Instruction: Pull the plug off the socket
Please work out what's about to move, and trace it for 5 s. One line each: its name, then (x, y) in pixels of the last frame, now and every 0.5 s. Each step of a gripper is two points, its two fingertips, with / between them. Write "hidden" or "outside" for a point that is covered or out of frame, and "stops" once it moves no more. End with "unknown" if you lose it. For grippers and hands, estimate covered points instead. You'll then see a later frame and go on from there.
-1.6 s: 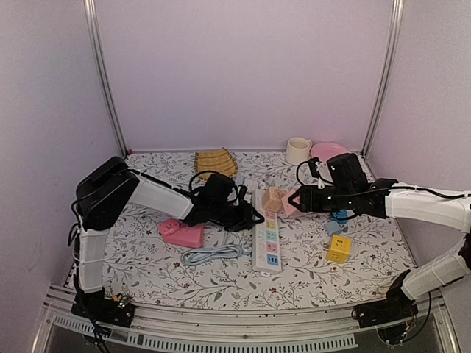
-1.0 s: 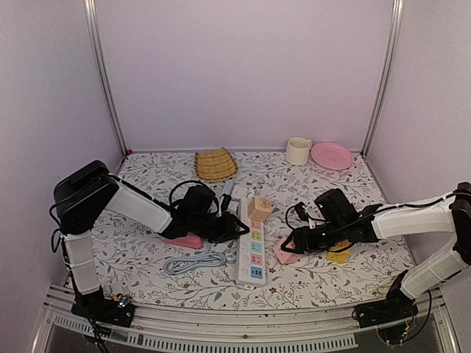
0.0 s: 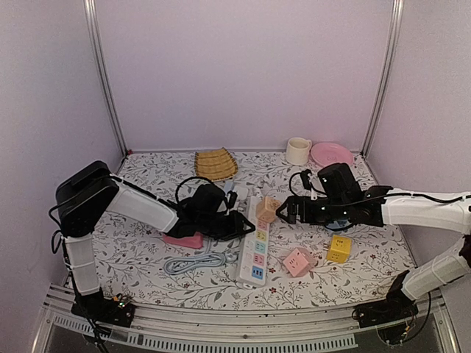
white power strip with colored sockets: (255, 241) (256, 241) (258, 241) (261, 243) (261, 244) (263, 239) (267, 237) (270, 235) (273, 234) (276, 233) (272, 235)
pink cube adapter: (298, 263) (298, 263) (298, 263) (298, 263) (298, 263) (298, 263) (298, 263) (299, 262) (301, 261) (310, 257) (313, 255)
peach cube adapter: (269, 210) (272, 210) (274, 211) (273, 212) (271, 211) (276, 206) (281, 202) (284, 200) (288, 199) (293, 198) (298, 195)
robot's left gripper: (248, 232)/(254, 230) (251, 231)/(257, 229) (252, 230)/(259, 228) (253, 239)/(266, 235) (260, 235)/(265, 232) (263, 232)/(268, 229) (269, 228)/(274, 226) (270, 227)/(275, 225) (273, 225)/(279, 223) (277, 225)/(282, 223) (270, 228)/(275, 224)
robot's right gripper: (277, 213)/(301, 215) (269, 205)/(291, 211) (267, 209)/(281, 214) (264, 210)/(277, 214) (265, 207)/(278, 211) (272, 204)/(286, 207) (275, 202)/(290, 204) (279, 201)/(293, 203) (281, 200)/(297, 201) (289, 199)/(303, 201) (294, 195)/(307, 197)

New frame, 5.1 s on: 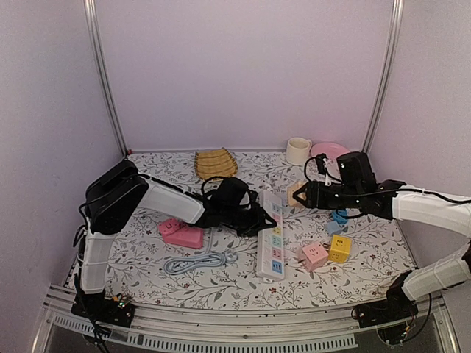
peach cube adapter: (299, 194) (309, 214) (312, 218) stops
light blue corded power strip: hidden (222, 202) (222, 202) (222, 202) (222, 202) (222, 202) (221, 203) (218, 206) (225, 207) (241, 209) (247, 208)
white square plug adapter: hidden hidden hidden hidden (240, 193) (240, 193) (239, 193) (236, 196) (244, 195) (259, 195) (267, 196)
small white charger with thin cable: hidden hidden hidden hidden (232, 207) (232, 207) (231, 207) (228, 211) (233, 212) (247, 213) (255, 214)
dark blue cube adapter: (192, 212) (192, 212) (192, 212) (192, 212) (192, 212) (192, 212) (192, 212) (187, 213) (182, 216) stops
small flat pink plug: (169, 227) (169, 227) (169, 227) (169, 227) (169, 227) (169, 227) (169, 227) (166, 230) (162, 235) stops
robot's left gripper: (269, 228)/(275, 224) (275, 226)/(281, 222) (272, 222)/(286, 217) (258, 218)/(278, 214) (243, 203)/(262, 199) (223, 192)/(237, 192) (219, 196)/(229, 197) (219, 200)/(225, 200) (225, 197)/(230, 196) (244, 204)/(248, 203) (253, 203)/(256, 202)
robot's right gripper: (295, 195)/(309, 196) (306, 215)/(319, 219) (306, 215)/(320, 220) (312, 214)/(334, 219) (308, 210)/(332, 215) (300, 207)/(324, 210) (299, 204)/(323, 208) (290, 207)/(313, 210) (267, 194)/(286, 200) (258, 191)/(271, 198) (263, 194)/(275, 203)

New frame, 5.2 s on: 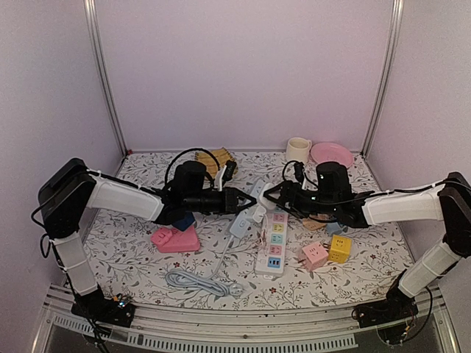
light blue corded power strip: (249, 208) (252, 207) (251, 206) (249, 205) (248, 206) (233, 209) (225, 204) (222, 202) (222, 204) (226, 207) (232, 208)
white square plug adapter: (269, 196) (274, 192) (272, 191) (271, 189) (271, 188) (269, 185) (266, 211) (263, 231) (244, 234) stops
small white charger with thin cable: (258, 214) (261, 212) (260, 212) (258, 212) (256, 212) (240, 214) (234, 209) (231, 208) (232, 210) (235, 212) (242, 214)
robot's left gripper: (253, 203)/(257, 202) (259, 202)/(262, 201) (257, 201)/(260, 200) (252, 198)/(256, 198) (252, 198)/(255, 198) (236, 205)/(240, 204) (224, 197)/(229, 196) (222, 196)/(227, 195) (222, 199)/(227, 198) (227, 200)/(232, 200) (233, 200)/(239, 200)
robot's right gripper: (264, 195)/(276, 204) (268, 190)/(274, 197) (273, 190)/(274, 192) (271, 189)/(272, 191) (271, 190)/(272, 191) (272, 182)/(272, 182) (272, 203)/(273, 204) (262, 232)/(264, 233) (264, 225)/(276, 231) (252, 214)/(267, 219) (245, 207)/(256, 211)

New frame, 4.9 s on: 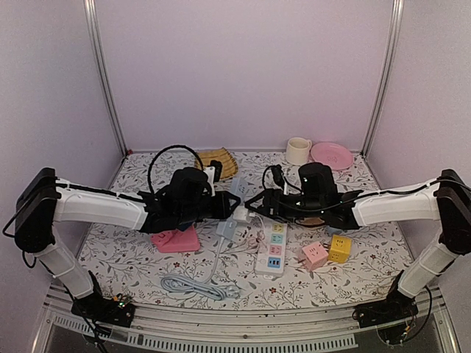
light blue corded power strip: (232, 208) (231, 207) (230, 206) (228, 205) (228, 206) (228, 206) (229, 206) (226, 208) (199, 211) (209, 214) (211, 217)
small white charger with thin cable: (242, 214) (241, 214) (240, 213) (238, 213) (238, 213) (238, 214) (239, 214) (240, 217) (234, 226) (232, 246) (233, 249)
robot's left gripper: (233, 200)/(239, 200) (233, 200)/(240, 200) (231, 198)/(238, 198) (227, 197)/(234, 197) (226, 197)/(233, 198) (227, 198)/(233, 198) (227, 198)/(233, 198) (226, 200)/(232, 200) (199, 204)/(205, 204) (210, 208)/(217, 208) (212, 208)/(221, 208)
robot's right gripper: (245, 206)/(256, 211) (240, 209)/(248, 212) (237, 210)/(243, 212) (237, 210)/(242, 212) (237, 210)/(242, 212) (238, 211)/(243, 213) (237, 211)/(242, 213) (241, 212)/(246, 214) (234, 220)/(239, 222) (229, 244)/(235, 245) (228, 244)/(238, 245)

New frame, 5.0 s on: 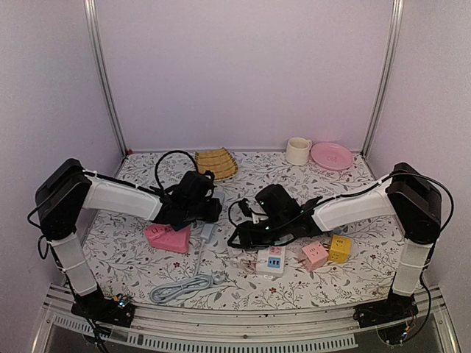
small white charger with thin cable: (233, 249) (227, 253) (223, 257) stops
dark blue cube adapter: (178, 218) (178, 218) (178, 218) (178, 218) (179, 218) (180, 218) (184, 221) (188, 222) (186, 214) (189, 211) (189, 211)
pink triangular socket block: (171, 238) (171, 238) (171, 238) (171, 238) (171, 238) (171, 238) (175, 241) (177, 241) (180, 234) stops
small flat pink plug: (155, 231) (155, 231) (155, 231) (155, 231) (155, 231) (156, 231) (159, 232) (162, 233) (164, 229) stops
robot's left gripper: (212, 207)/(222, 208) (209, 194)/(223, 195) (195, 190)/(210, 190) (160, 207)/(183, 202) (165, 211)/(187, 207) (170, 206)/(192, 205) (176, 210)/(195, 211) (179, 215)/(197, 217) (176, 208)/(196, 205) (177, 202)/(201, 204) (183, 206)/(202, 209)
robot's right gripper: (228, 244)/(239, 245) (228, 243)/(243, 242) (215, 251)/(232, 248) (220, 237)/(241, 234) (220, 235)/(243, 232) (224, 237)/(247, 233) stops

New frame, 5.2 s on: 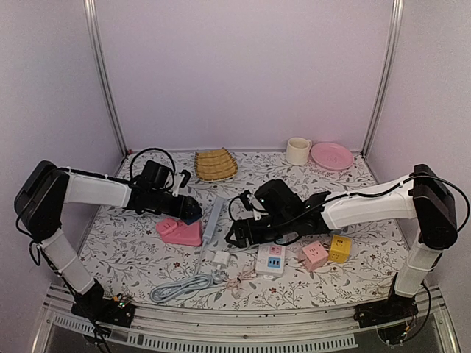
light blue corded power strip: (213, 220) (220, 222) (225, 224) stops
dark blue cube adapter: (190, 211) (196, 200) (202, 190) (216, 192) (227, 194) (226, 195) (223, 198) (226, 195) (225, 188) (216, 188) (194, 204)
pink triangular socket block: (182, 231) (193, 223) (204, 216) (216, 221) (226, 223) (227, 223) (225, 226) (229, 223) (244, 221) (257, 218) (261, 212)
small flat pink plug: (167, 227) (176, 222) (186, 218) (197, 223) (207, 225) (207, 226) (206, 229) (208, 227) (226, 224) (241, 220) (243, 213)
robot's left gripper: (185, 208)/(201, 211) (185, 204)/(198, 205) (199, 190)/(213, 191) (212, 189)/(226, 193) (224, 192)/(237, 198) (224, 192)/(239, 201) (219, 192)/(235, 202) (222, 190)/(237, 201) (230, 184)/(246, 197) (205, 173)/(222, 177) (192, 214)/(205, 210)
robot's right gripper: (227, 239)/(250, 236) (227, 239)/(250, 235) (221, 227)/(243, 225) (224, 216)/(243, 218) (227, 215)/(237, 217) (233, 218)/(238, 220) (232, 218)/(237, 220) (236, 217)/(241, 218) (255, 217)/(261, 219) (260, 214)/(266, 216) (263, 212)/(270, 213)

